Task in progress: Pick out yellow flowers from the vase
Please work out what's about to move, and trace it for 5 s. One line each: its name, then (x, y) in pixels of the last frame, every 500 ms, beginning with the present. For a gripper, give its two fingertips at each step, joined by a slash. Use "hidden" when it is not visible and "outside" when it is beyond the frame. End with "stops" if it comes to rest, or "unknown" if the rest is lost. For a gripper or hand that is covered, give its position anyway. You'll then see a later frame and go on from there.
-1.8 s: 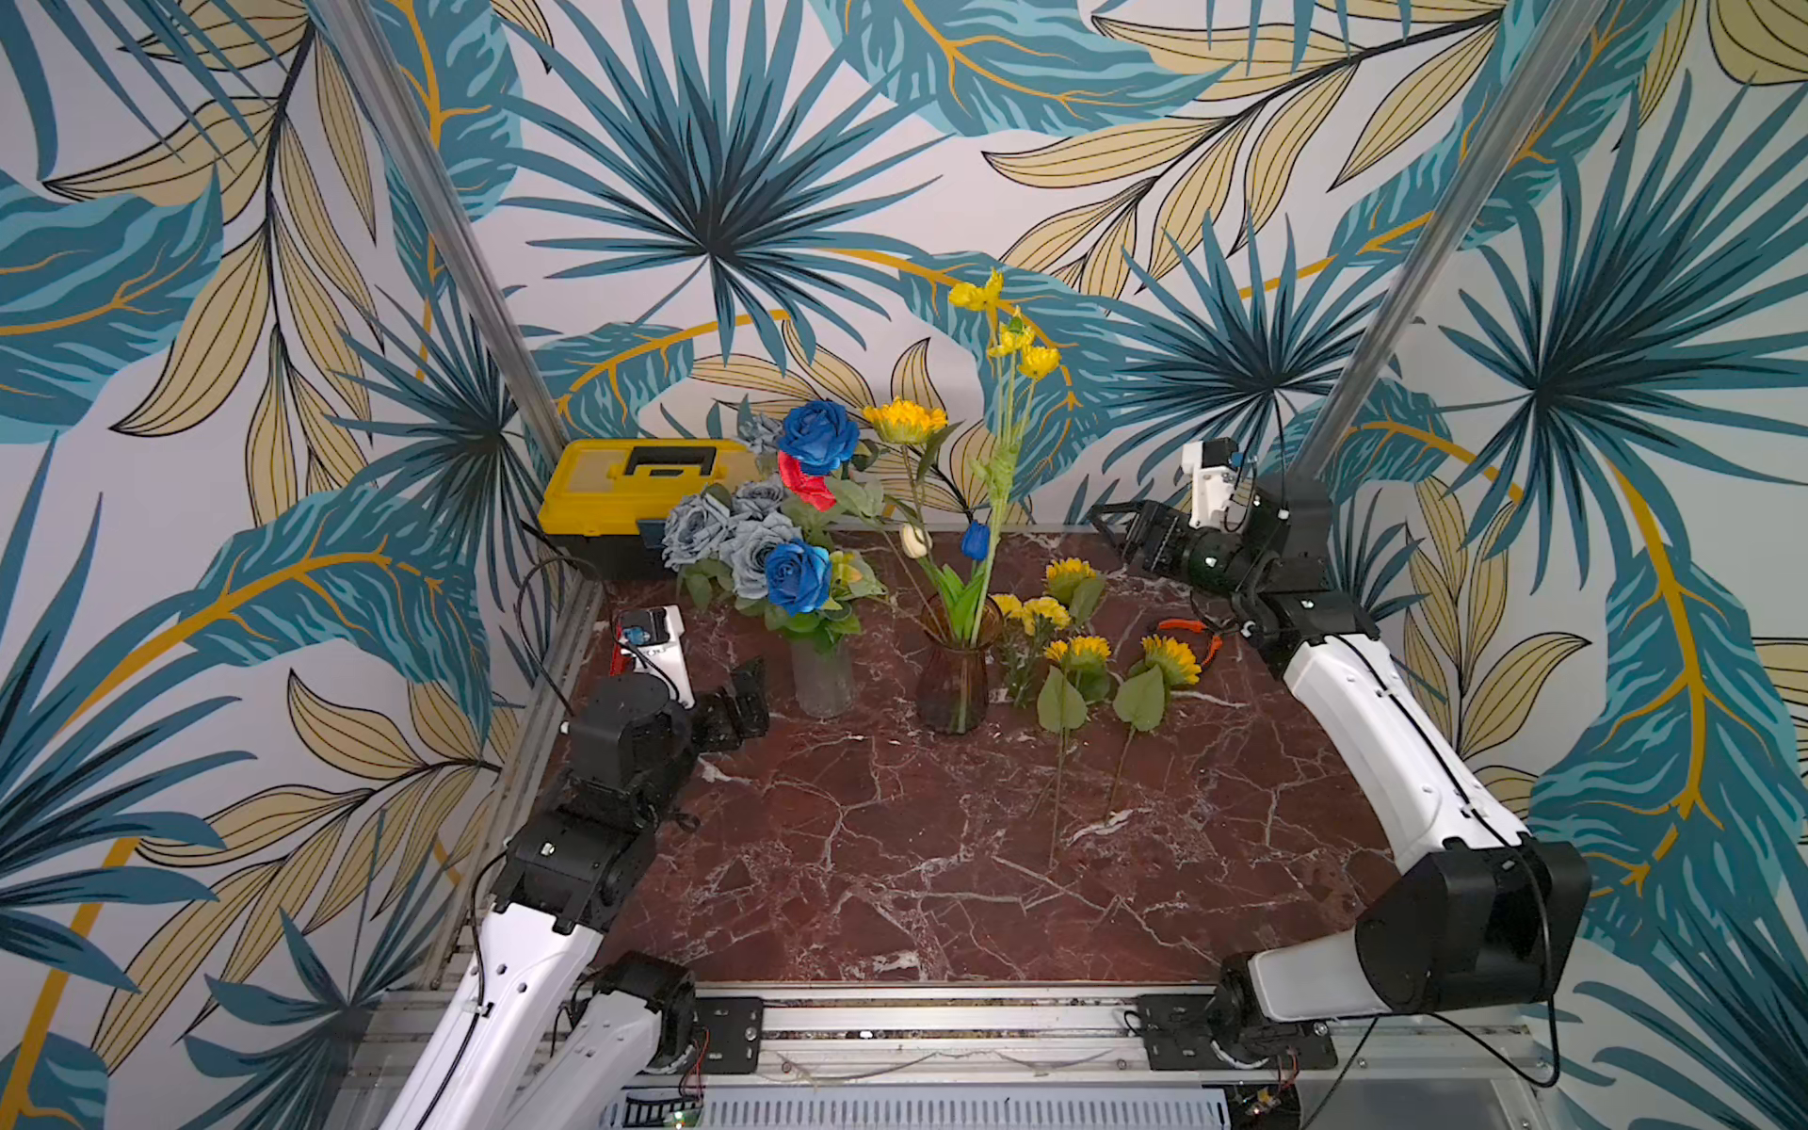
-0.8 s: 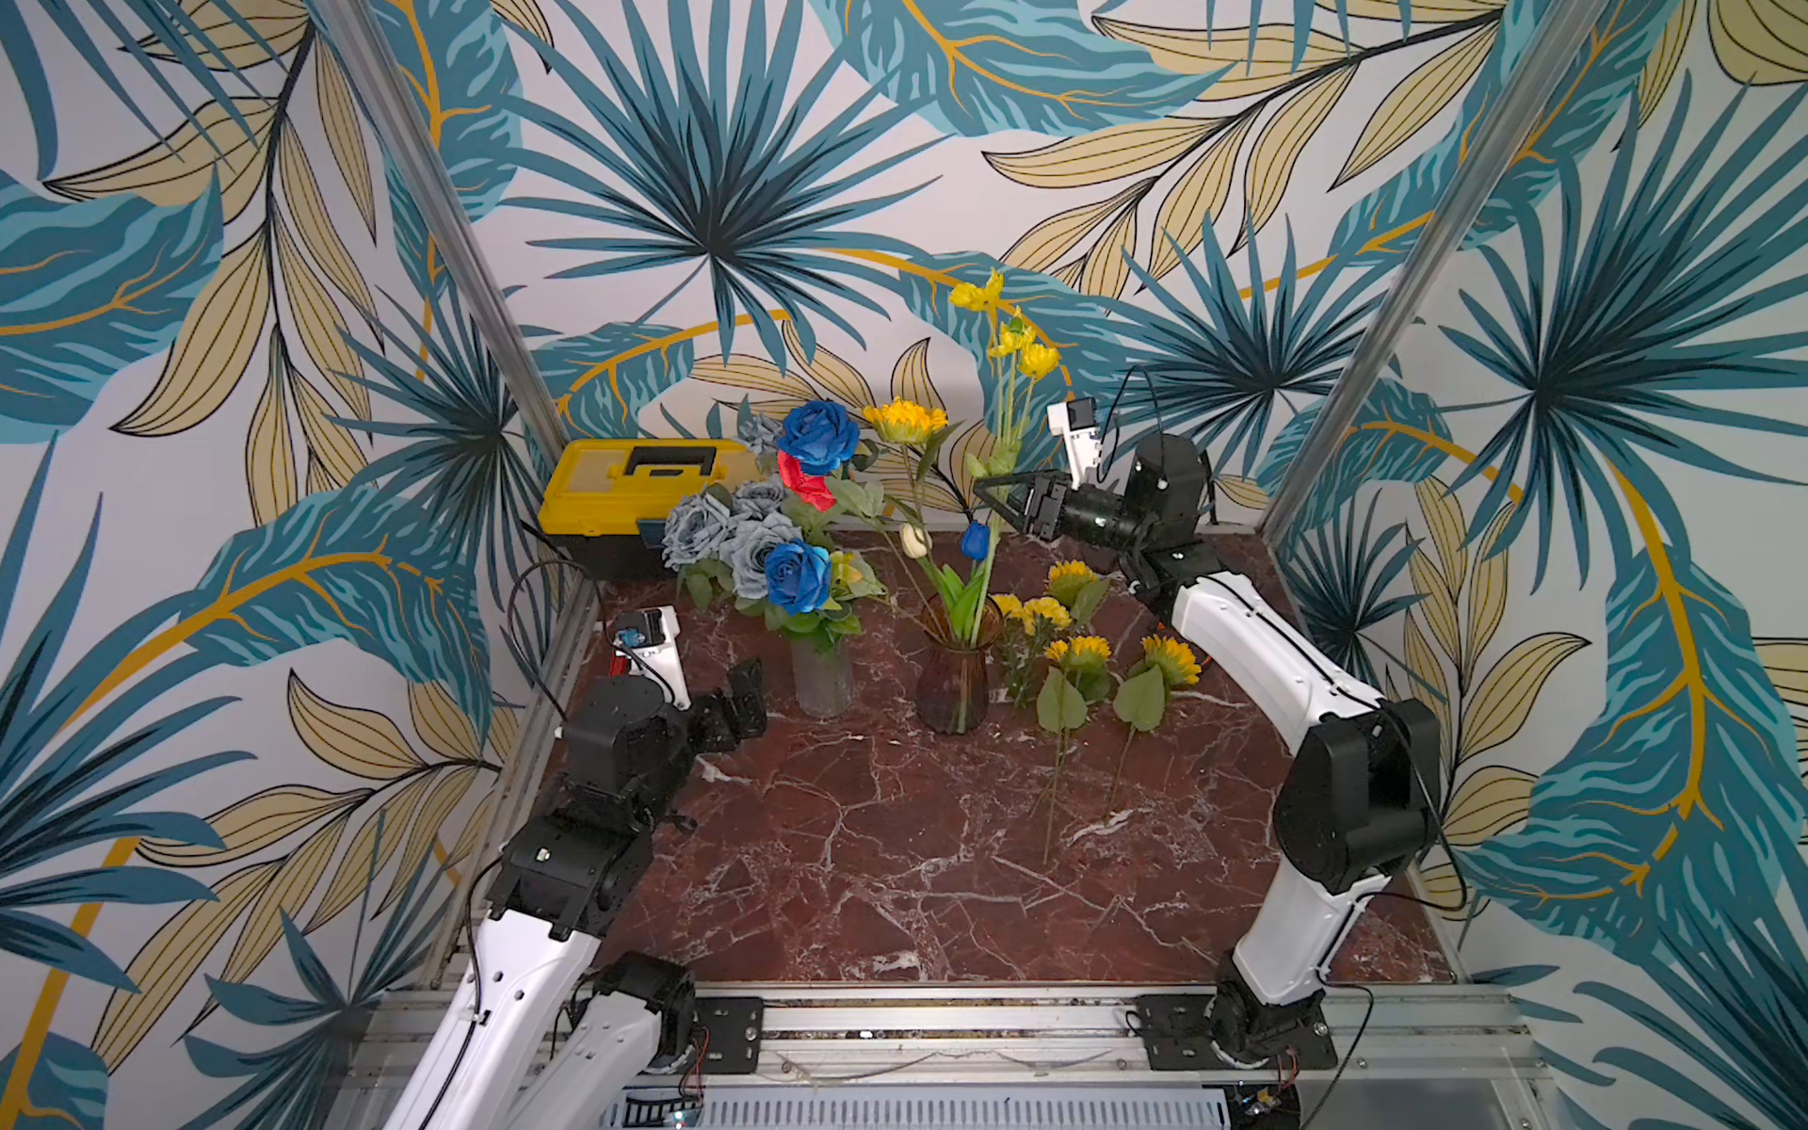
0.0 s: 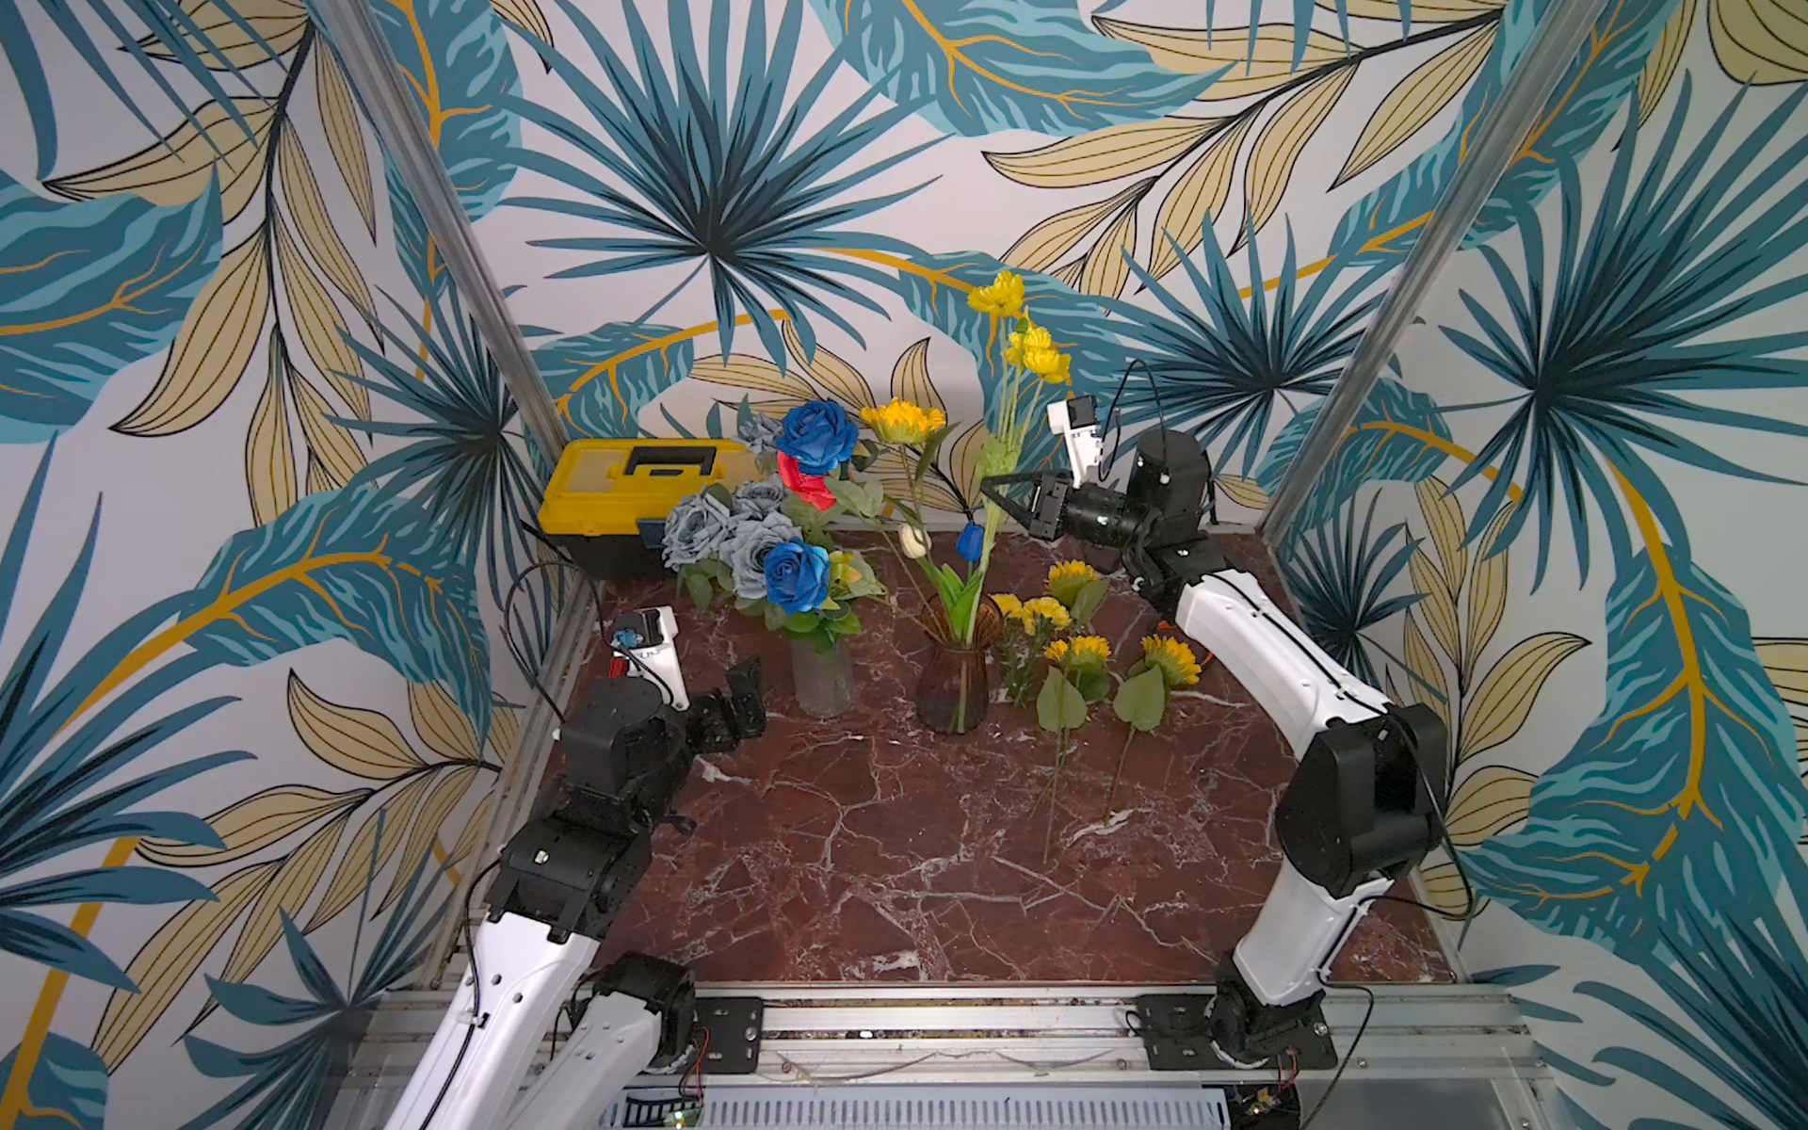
long-stemmed yellow flower spray: (1006, 452) (1031, 423) (1079, 373) (1109, 388) (1139, 403) (1170, 418) (1136, 480) (1110, 576) (1096, 658) (1096, 698) (1102, 701)
robot's right gripper: (983, 484)/(985, 483) (1006, 461)/(1007, 460) (1047, 433)/(1049, 431) (1141, 391)/(1144, 388) (1183, 431)/(1186, 429) (1131, 474)/(1134, 474) (1114, 483)/(1115, 484) (1106, 541)/(1106, 544) (1100, 608)/(1101, 611) (1097, 644)/(1099, 647) (1101, 647)/(1104, 649)

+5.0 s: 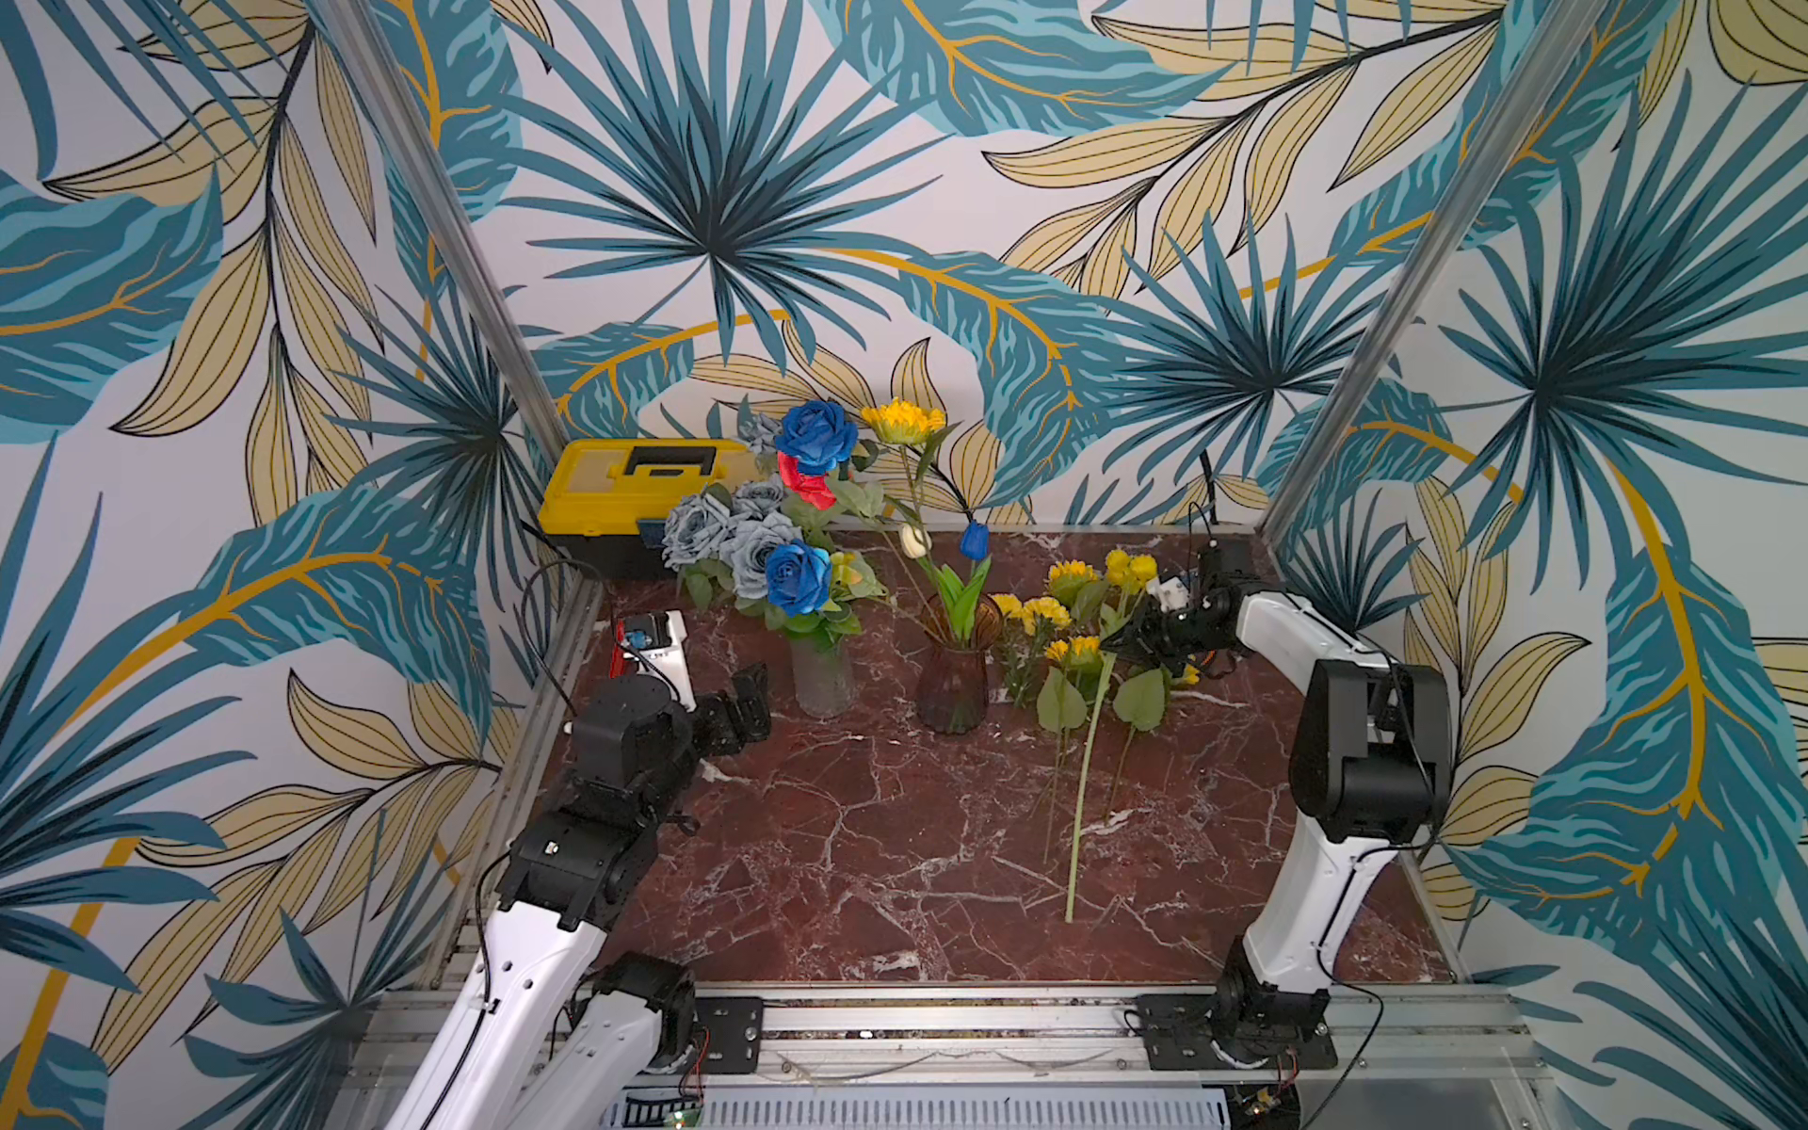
yellow sunflower: (910, 492) (910, 492) (910, 492) (910, 492) (910, 492) (910, 492) (910, 492) (910, 492) (908, 492) (908, 486) (933, 452)
robot's right gripper: (1101, 647)/(1104, 649) (1110, 650)/(1115, 654) (1096, 637)/(1141, 673) (1121, 598)/(1172, 632) (1076, 547)/(1135, 558) (995, 523)/(1034, 507) (925, 523)/(951, 505) (900, 529)/(923, 512) (898, 530)/(913, 519) (911, 516)/(912, 515) (933, 484)/(934, 483)

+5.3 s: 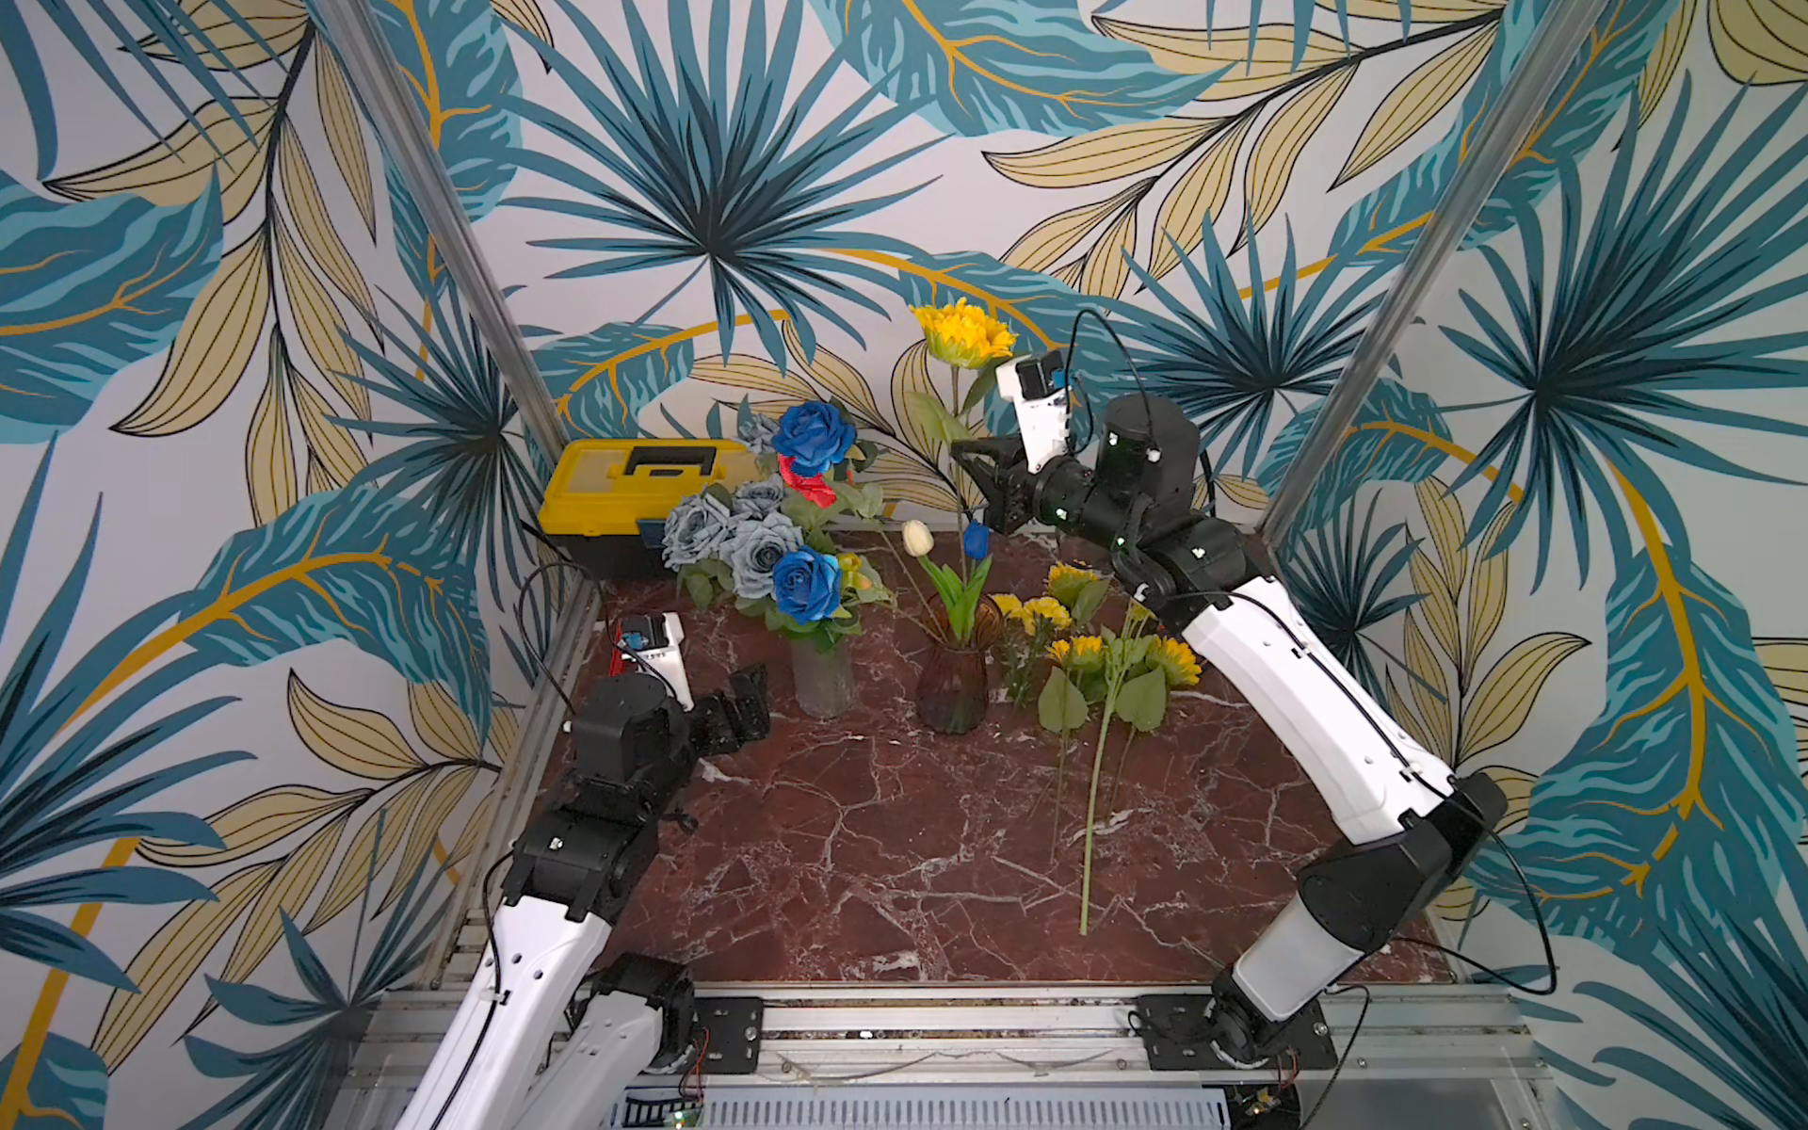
yellow sunflower: (958, 418) (1057, 359) (1170, 364) (1189, 449) (1163, 523) (1140, 585) (1126, 618) (1119, 636) stops
robot's left gripper: (684, 679)/(762, 668) (683, 679)/(762, 667) (683, 678)/(762, 666) (683, 678)/(762, 666) (681, 676)/(759, 664) (683, 676)/(761, 664) (684, 678)/(762, 666) (687, 679)/(765, 667) (691, 679)/(767, 667) (721, 663)/(798, 659) (769, 655)/(843, 666)
robot's right gripper: (954, 448)/(956, 448) (1026, 399)/(1027, 399) (1125, 413)/(1126, 412) (1166, 486)/(1167, 485) (1156, 524)/(1157, 524) (1138, 598)/(1138, 599) (1116, 632)/(1118, 633) (1116, 632)/(1118, 633) (1110, 624)/(1128, 636) (1128, 604)/(1148, 617) (1129, 619)/(1149, 632)

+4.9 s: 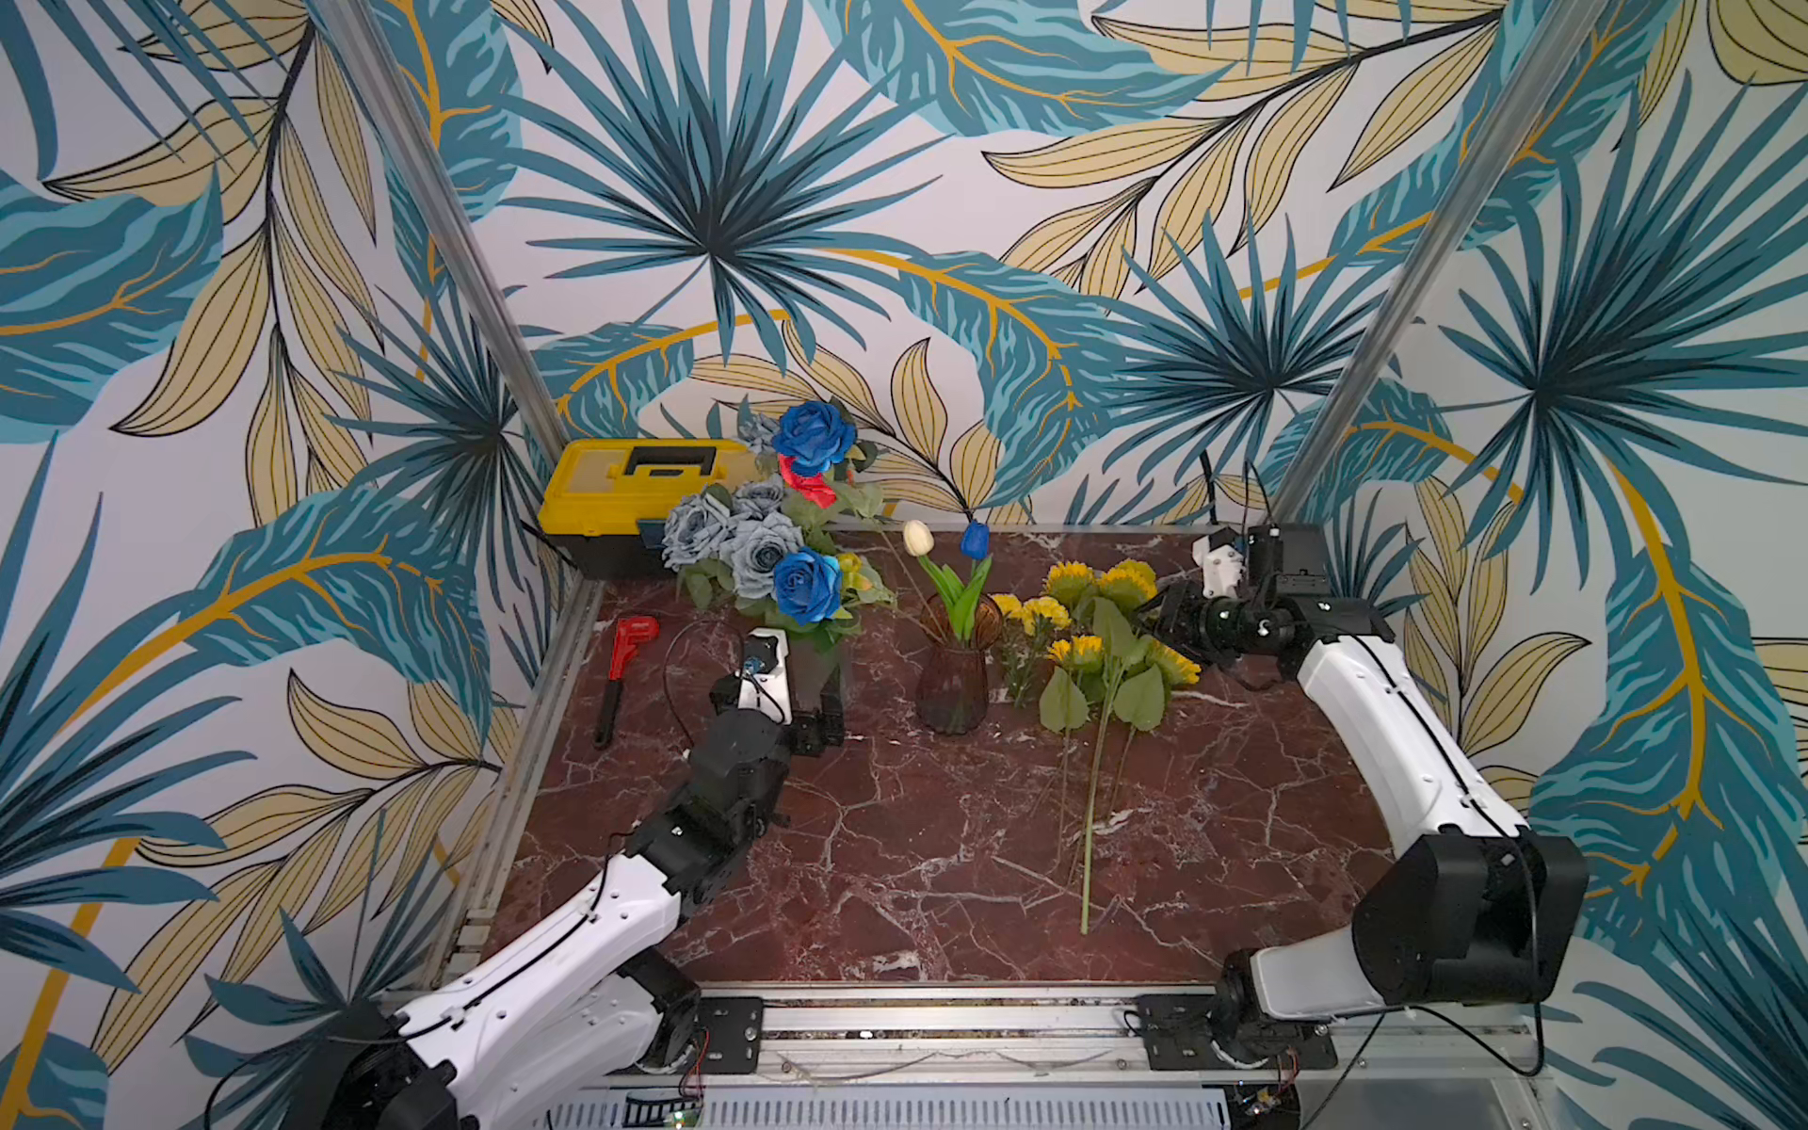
robot's left gripper: (760, 661)/(836, 668) (780, 623)/(854, 638) (784, 591)/(861, 604) (785, 576)/(854, 585) (807, 578)/(833, 582) (803, 571)/(825, 575) (807, 572)/(827, 576) (800, 594)/(838, 601) (795, 596)/(860, 609) (820, 584)/(843, 589) (823, 582)/(831, 584)

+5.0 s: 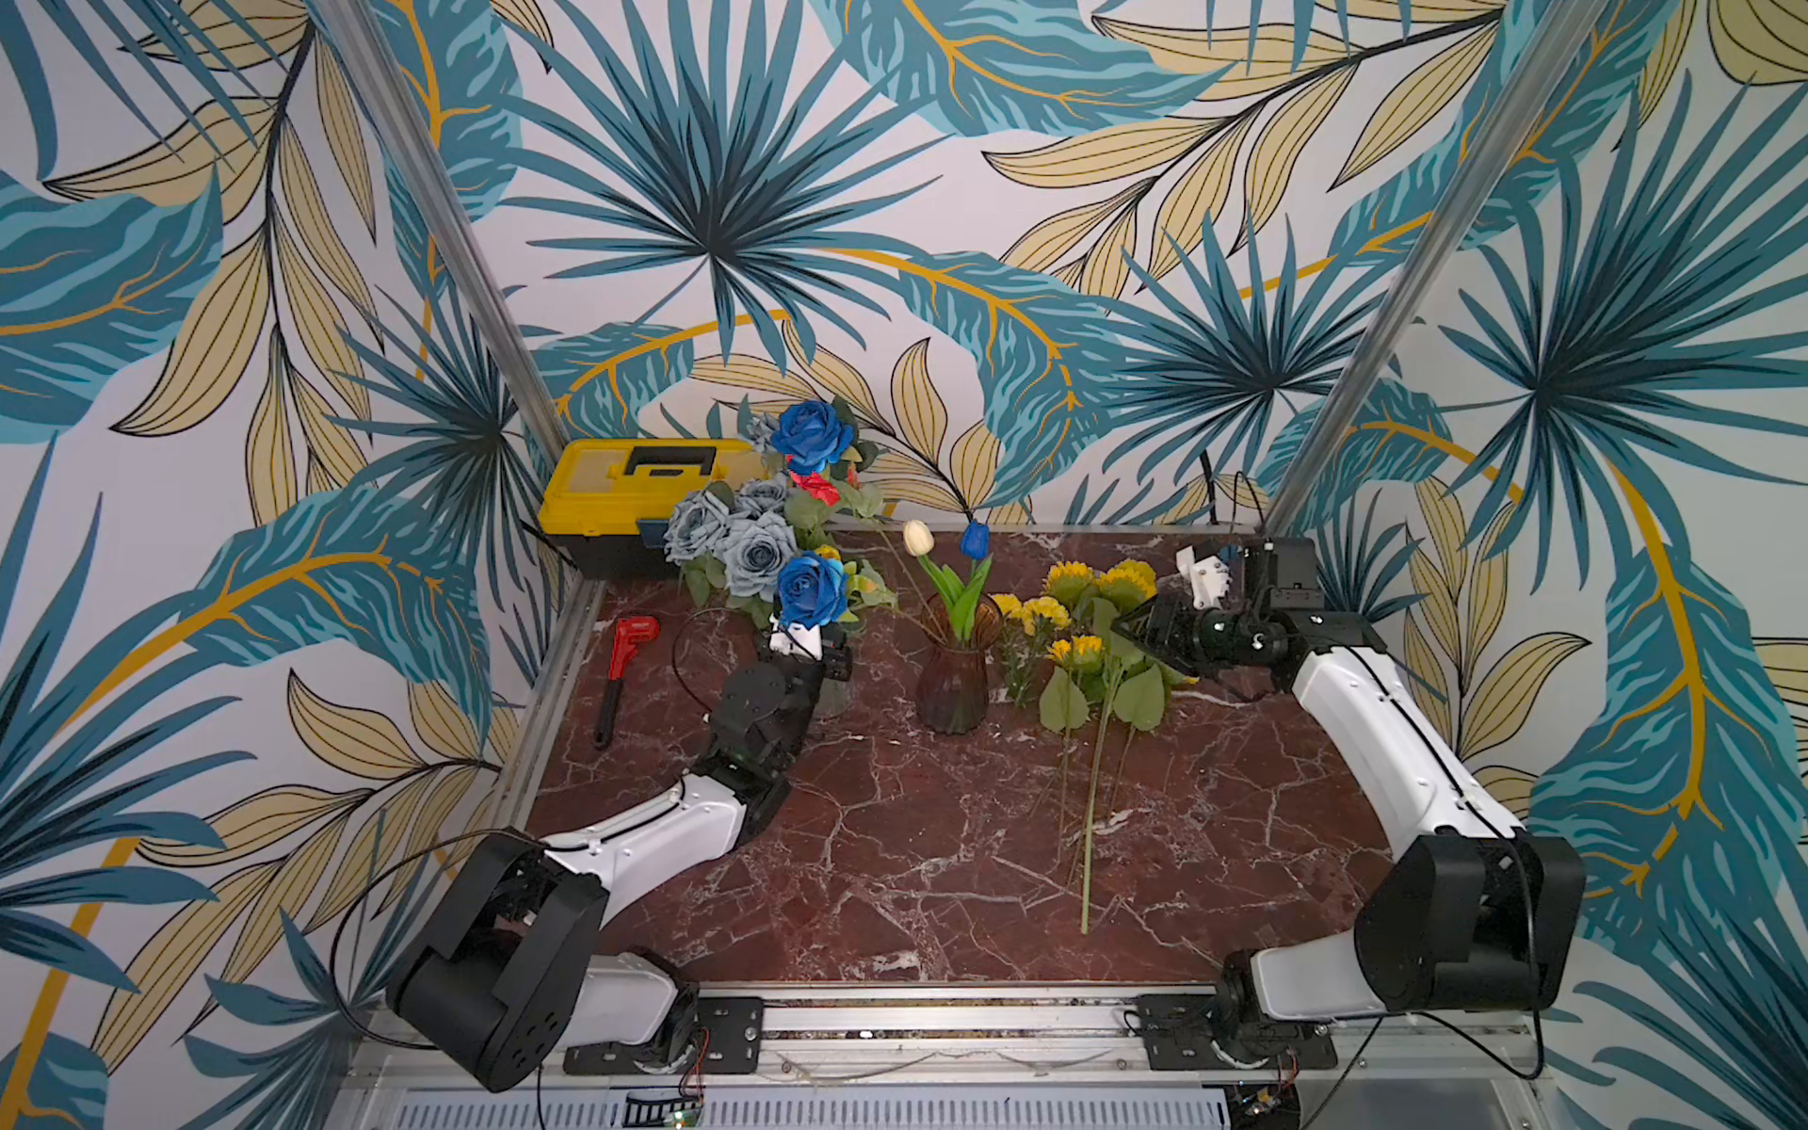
yellow tulip: (831, 602) (818, 610) (799, 619) (766, 607) (735, 627) (797, 684) (896, 694) (931, 675) (931, 662) (966, 640) (1021, 605)
robot's left gripper: (823, 582)/(831, 584) (828, 584)/(833, 586) (814, 597)/(820, 599) (783, 586)/(789, 589) (743, 574)/(750, 578) (811, 684)/(814, 693) (931, 695)/(933, 702) (943, 664)/(946, 671) (942, 652)/(945, 659) (936, 635)/(951, 667) (863, 609)/(916, 704)
robot's right gripper: (1113, 625)/(1134, 640) (1115, 623)/(1136, 638) (1114, 626)/(1135, 640) (1114, 629)/(1135, 644) (1112, 630)/(1133, 644) (1098, 639)/(1121, 651) (1025, 687)/(1036, 663) (978, 749)/(961, 703) (933, 741)/(920, 716) (925, 729)/(924, 726) (938, 704)/(937, 702)

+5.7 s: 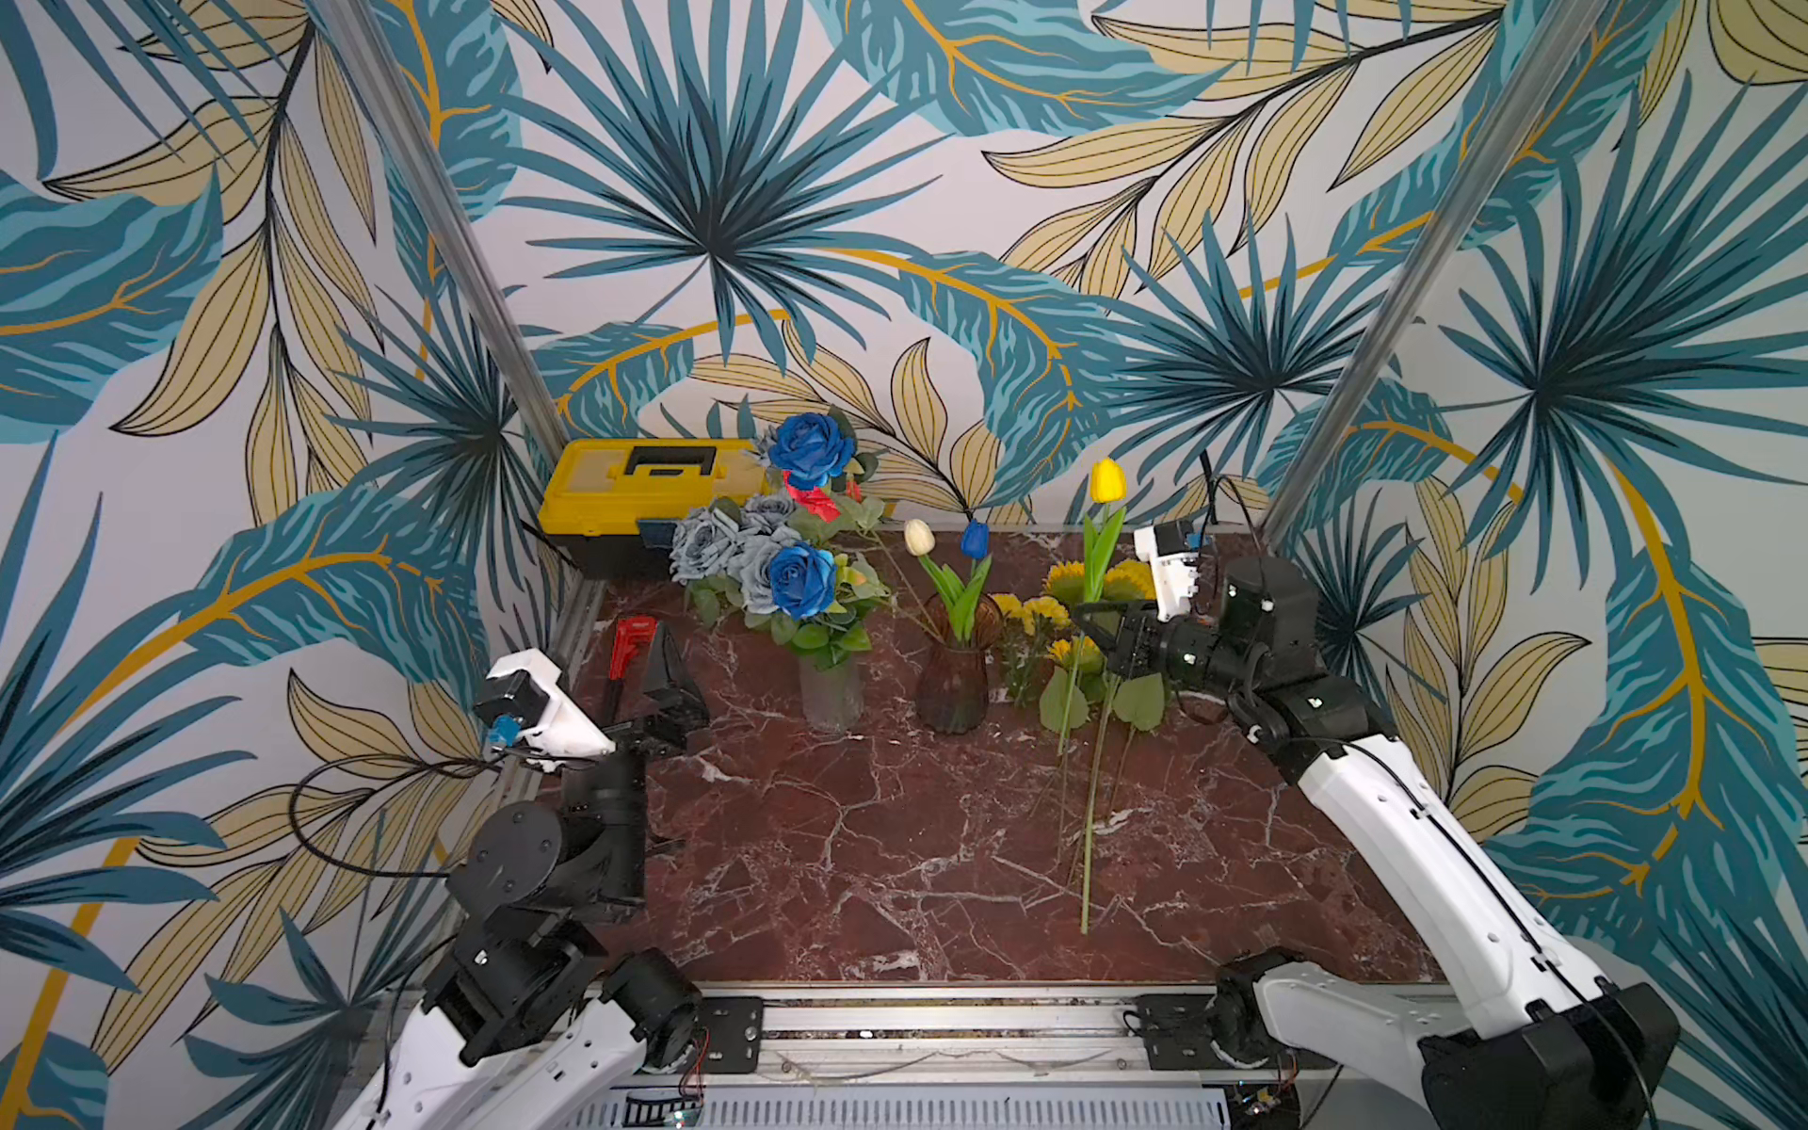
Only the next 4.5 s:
yellow tulip: (1099, 557) (1101, 615) (1081, 663) (1075, 681) (1074, 691) stops
robot's left gripper: (568, 652)/(670, 625) (564, 715)/(642, 663) (610, 735)/(677, 687) (621, 732)/(686, 687) (620, 730)/(685, 685) (615, 731)/(681, 685) (603, 736)/(671, 690) (570, 740)/(636, 693) (614, 704)/(683, 677) (663, 680)/(734, 674)
robot's right gripper: (1073, 613)/(1075, 612) (1093, 651)/(1095, 651) (1077, 697)/(1079, 697) (1077, 705)/(1085, 706) (1070, 706)/(1099, 712) (1082, 662)/(1126, 669) (1139, 640)/(1211, 652) (1175, 677)/(1251, 694) (1168, 671)/(1241, 689) (1149, 672)/(1218, 684)

